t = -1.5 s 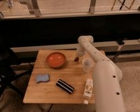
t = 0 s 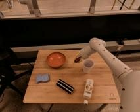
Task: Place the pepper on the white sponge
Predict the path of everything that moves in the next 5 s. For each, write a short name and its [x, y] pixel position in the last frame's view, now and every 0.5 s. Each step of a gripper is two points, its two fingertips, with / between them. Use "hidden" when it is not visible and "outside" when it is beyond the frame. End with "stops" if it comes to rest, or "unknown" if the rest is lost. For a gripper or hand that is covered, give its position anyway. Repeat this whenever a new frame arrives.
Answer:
robot's right gripper: [77, 61]/[76, 61] [74, 63]/[73, 63] [70, 67]/[70, 66] [67, 70]/[66, 70] [64, 72]/[63, 72] [60, 75]/[60, 74] [57, 77]/[56, 76] [56, 77]/[55, 77] [57, 78]/[56, 78] [55, 83]/[54, 82] [52, 89]/[52, 88]

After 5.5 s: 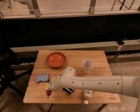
robot's right gripper: [48, 91]/[47, 91] [46, 90]/[45, 89] [44, 86]/[43, 86] [43, 83]/[42, 83] [41, 80]/[40, 80] [40, 77]/[39, 77] [41, 76]/[40, 76] [41, 77]/[40, 77] [42, 77]/[41, 77] [47, 77]/[37, 76] [49, 77]/[35, 75]

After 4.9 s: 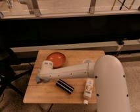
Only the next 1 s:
blue sponge: [43, 78] [46, 78] [48, 78]

